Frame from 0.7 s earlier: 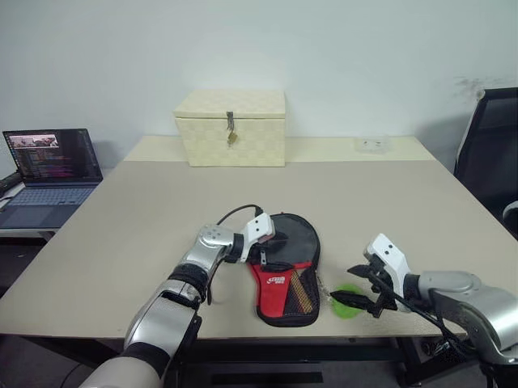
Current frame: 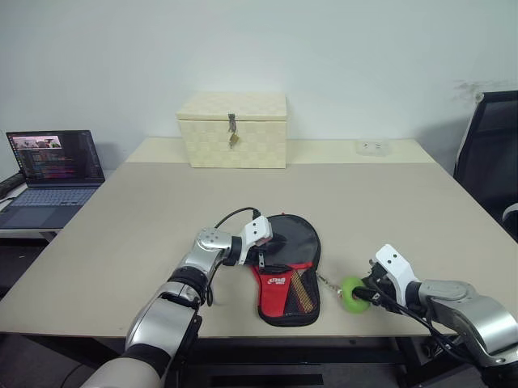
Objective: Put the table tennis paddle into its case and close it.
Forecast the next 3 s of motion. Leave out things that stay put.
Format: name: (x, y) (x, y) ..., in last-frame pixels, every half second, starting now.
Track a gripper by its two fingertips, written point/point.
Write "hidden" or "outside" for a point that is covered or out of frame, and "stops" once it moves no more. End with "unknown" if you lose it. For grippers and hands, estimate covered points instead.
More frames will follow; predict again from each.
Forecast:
green zipper pull charm: (355, 294) (364, 290) (358, 318) (345, 354) (330, 367) (330, 355) (321, 356)
left gripper: (293, 268)/(287, 239) (293, 268)/(287, 239) (296, 270)/(291, 241) (296, 270)/(291, 241) (297, 270)/(291, 242) (290, 268)/(284, 240) (279, 266)/(272, 238)
right gripper: (352, 292)/(359, 281) (362, 286)/(367, 278) (355, 319)/(362, 310) (340, 356)/(347, 344) (322, 374)/(327, 355) (327, 329)/(332, 303) (336, 268)/(344, 251)

